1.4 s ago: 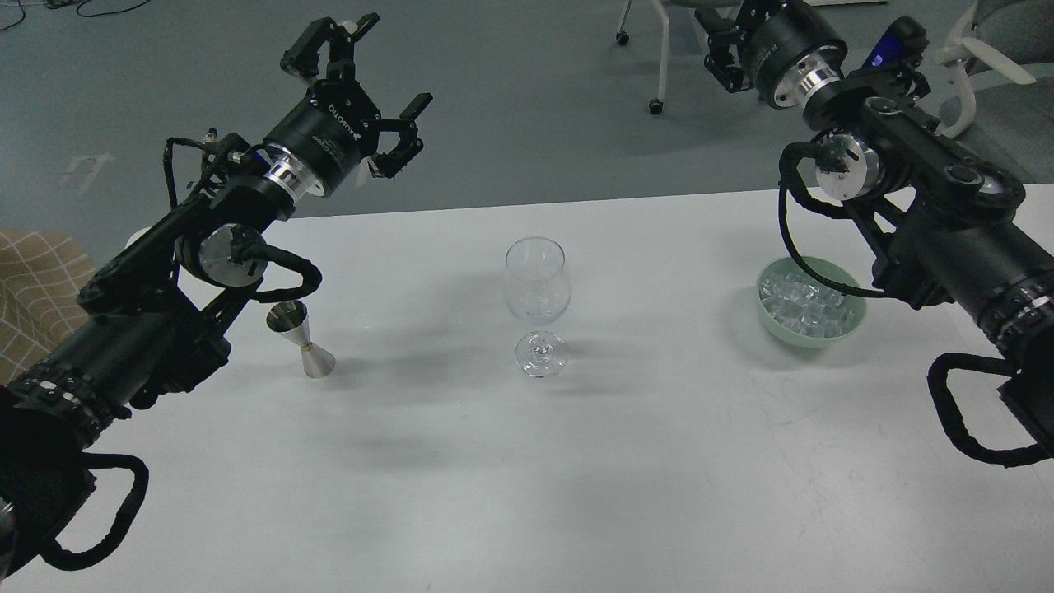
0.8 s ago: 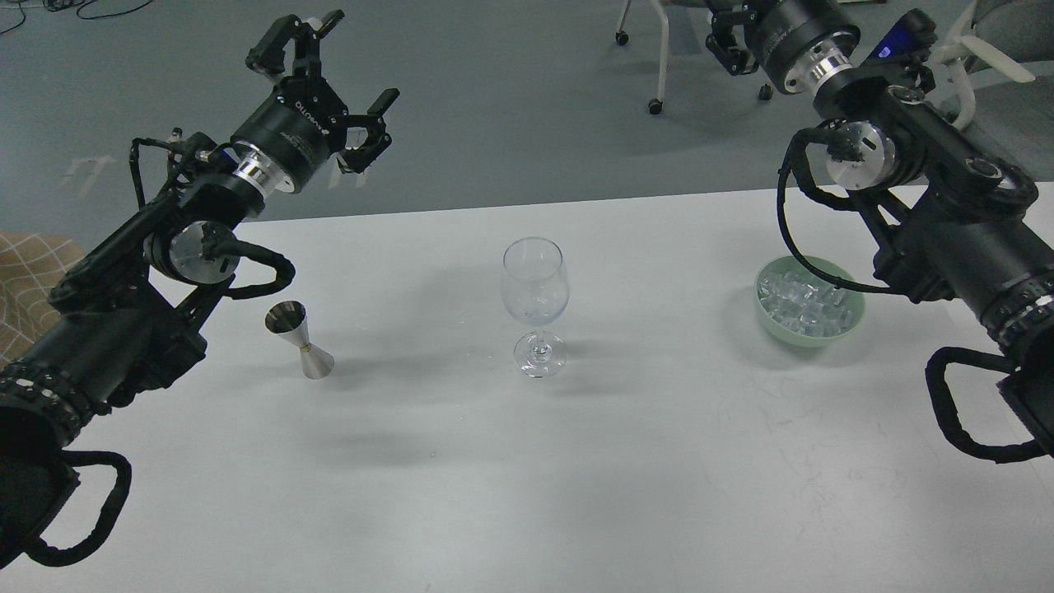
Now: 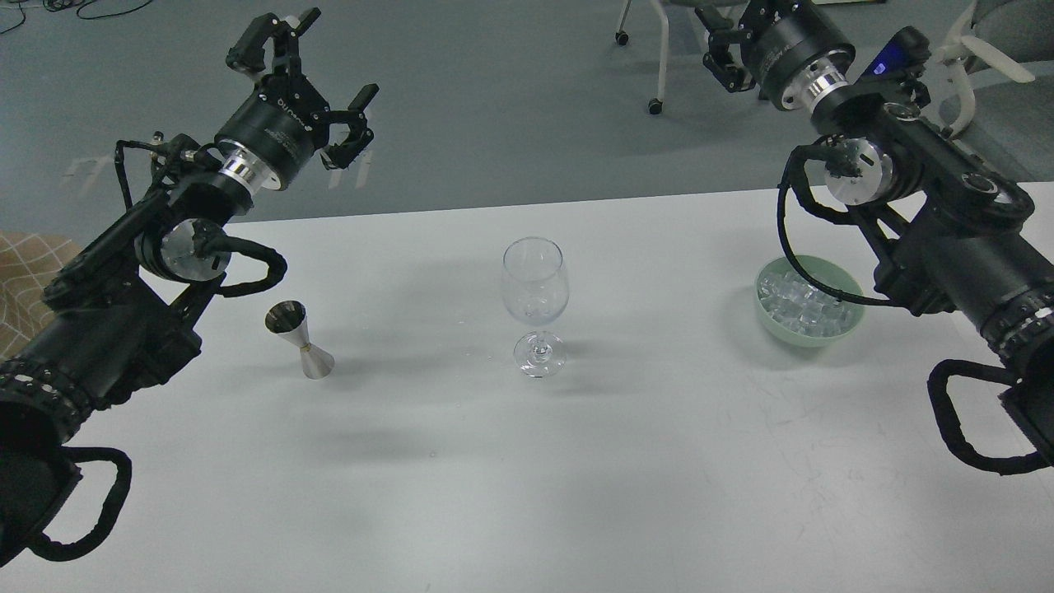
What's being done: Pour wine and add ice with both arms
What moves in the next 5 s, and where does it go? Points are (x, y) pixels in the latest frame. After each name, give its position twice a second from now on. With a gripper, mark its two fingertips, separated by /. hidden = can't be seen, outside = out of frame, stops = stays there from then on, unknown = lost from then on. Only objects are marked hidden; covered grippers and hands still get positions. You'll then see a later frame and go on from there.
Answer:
robot's left gripper: (315, 13)/(370, 82) (317, 15)/(372, 84) (319, 24)/(372, 93) (280, 26)/(342, 97) (165, 149)/(242, 209) (145, 299)/(225, 341) (213, 360)/(280, 396) (259, 339)/(322, 370) (267, 321)/(328, 350) (289, 315)/(326, 332) (301, 314)/(329, 327)
robot's right gripper: outside/(702, 8) outside/(704, 5) outside/(705, 4) outside/(706, 6) outside/(701, 14) outside/(701, 15) outside/(699, 18) outside/(701, 24) outside/(700, 31) stops

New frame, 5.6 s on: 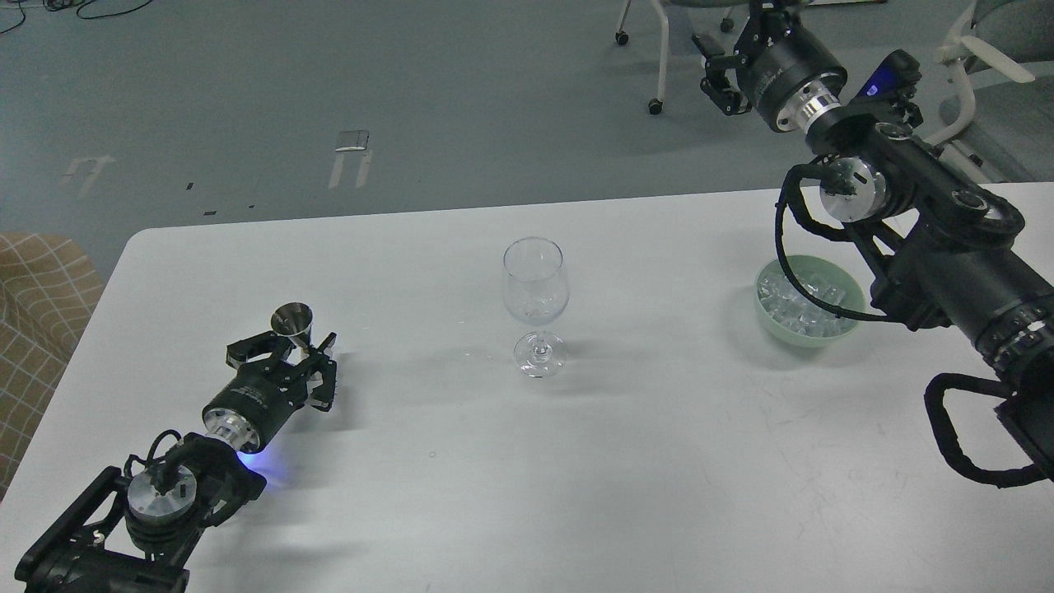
steel jigger: (303, 341) (311, 331) (317, 316) (321, 276) (339, 238) (400, 234) (440, 234) (468, 225) (472, 226) (470, 222) (468, 215)
robot's left gripper: (310, 325)/(327, 333) (322, 323)/(328, 326) (326, 302)/(328, 303) (335, 260)/(336, 261) (357, 223)/(358, 224) (420, 216)/(421, 217) (460, 221)/(461, 223) (486, 213)/(488, 215) (482, 216)/(483, 219) (477, 211)/(478, 214) (477, 205)/(477, 208)

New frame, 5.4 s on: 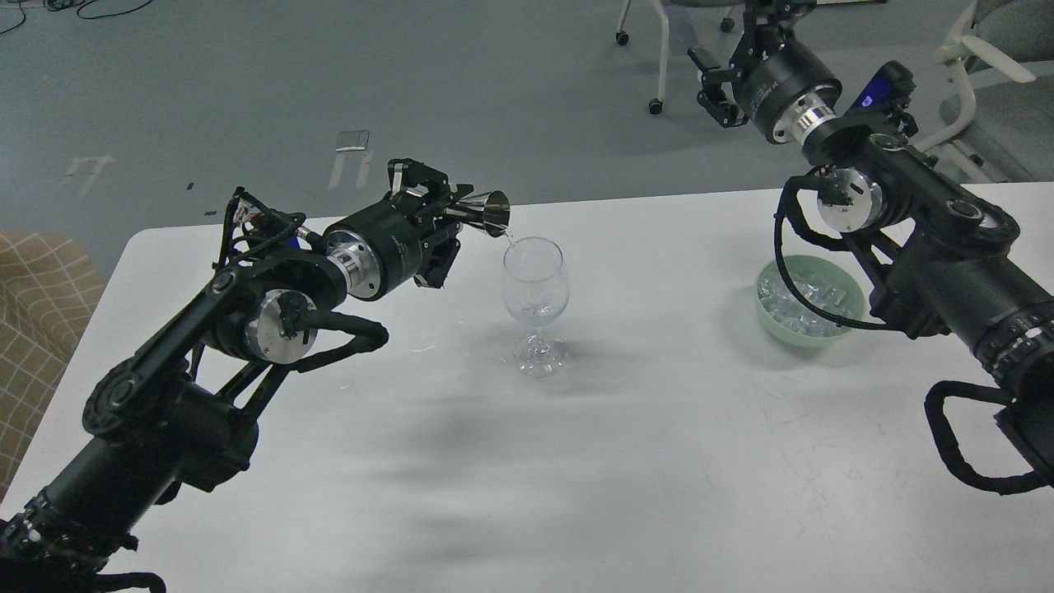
steel jigger: (466, 209) (468, 195) (471, 181) (455, 159) (300, 193) (303, 314) (303, 337) (301, 347) stops
robot's left gripper: (468, 194)/(469, 197) (463, 183)/(463, 186) (454, 154)/(454, 157) (458, 129)/(459, 136) (303, 178)/(310, 183) (310, 302)/(318, 307) (302, 314)/(324, 324) (296, 315)/(324, 328) (275, 310)/(332, 337) (271, 322)/(333, 353) (226, 349)/(290, 381)

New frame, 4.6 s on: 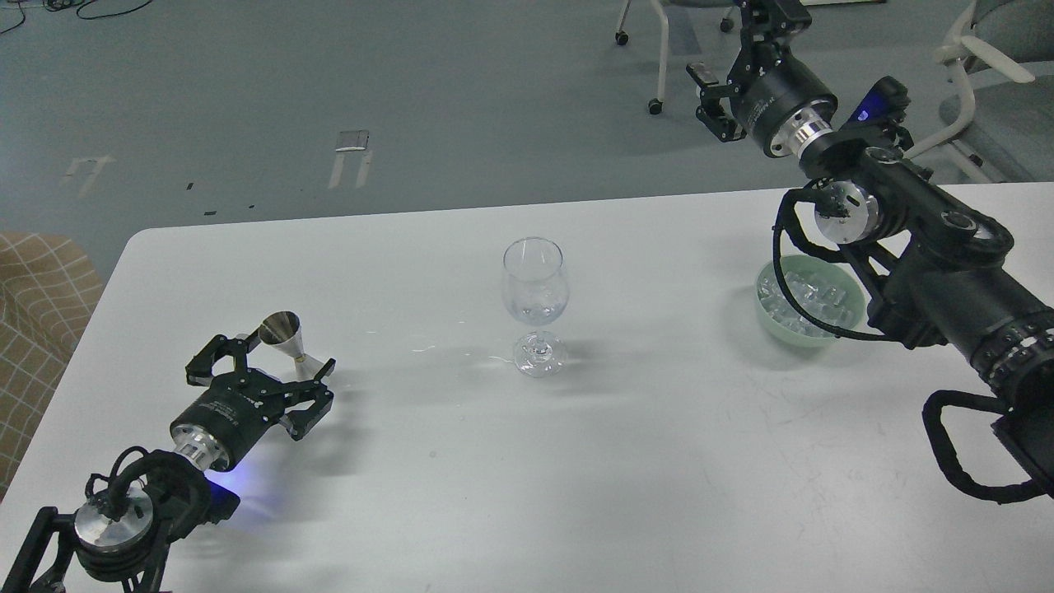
robot's left gripper: (267, 326)/(329, 357) (196, 355)/(263, 389) (70, 262)/(146, 308) (50, 170)/(128, 219) (31, 117)/(115, 166) (116, 132)/(184, 184) (170, 133)/(228, 188) (200, 134)/(256, 188) (207, 138)/(262, 192) stops
robot's right gripper: outside/(693, 65) outside/(696, 66) outside/(697, 65) outside/(696, 65) outside/(696, 69) (730, 5)/(713, 80) (793, 101)/(833, 125) (823, 234)/(882, 214) (799, 273)/(853, 254) (796, 291)/(836, 277) (788, 296)/(826, 284)

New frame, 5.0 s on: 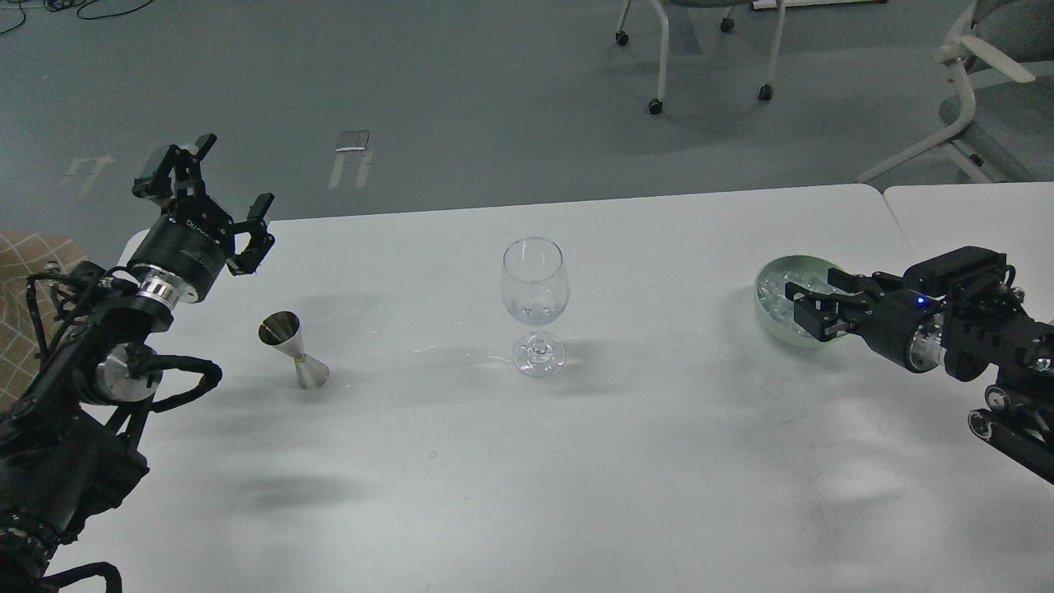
clear ice cube: (799, 290) (799, 290) (799, 290) (799, 290) (799, 289) (803, 272) (814, 189) (733, 162) (601, 175) (547, 200) (526, 219)
robot's right gripper: (789, 296)/(826, 283) (787, 301)/(820, 291) (782, 302)/(812, 292) (784, 305)/(809, 298) (790, 305)/(801, 302) (792, 297)/(802, 294) (816, 213)/(827, 209) (698, 169)/(708, 163) (588, 200)/(597, 193) (540, 229)/(549, 220) (523, 245)/(531, 237)

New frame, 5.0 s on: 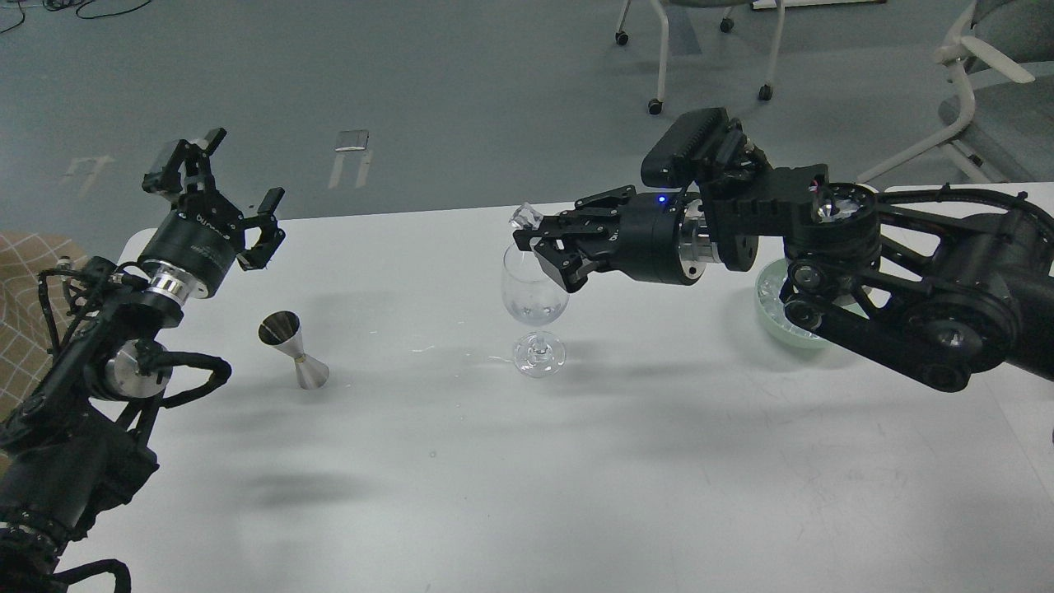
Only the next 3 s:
clear ice cube: (525, 219) (527, 252) (534, 297) (535, 306) stops
robot's left gripper: (219, 132)/(275, 186) (223, 132)/(280, 185) (223, 131)/(280, 184) (220, 122)/(278, 176) (215, 88)/(277, 144) (212, 76)/(280, 129) (214, 92)/(284, 140)
robot's right gripper: (523, 245)/(531, 237) (511, 251)/(528, 235) (509, 253)/(532, 230) (532, 130)/(581, 102) outside outside outside/(658, 14)

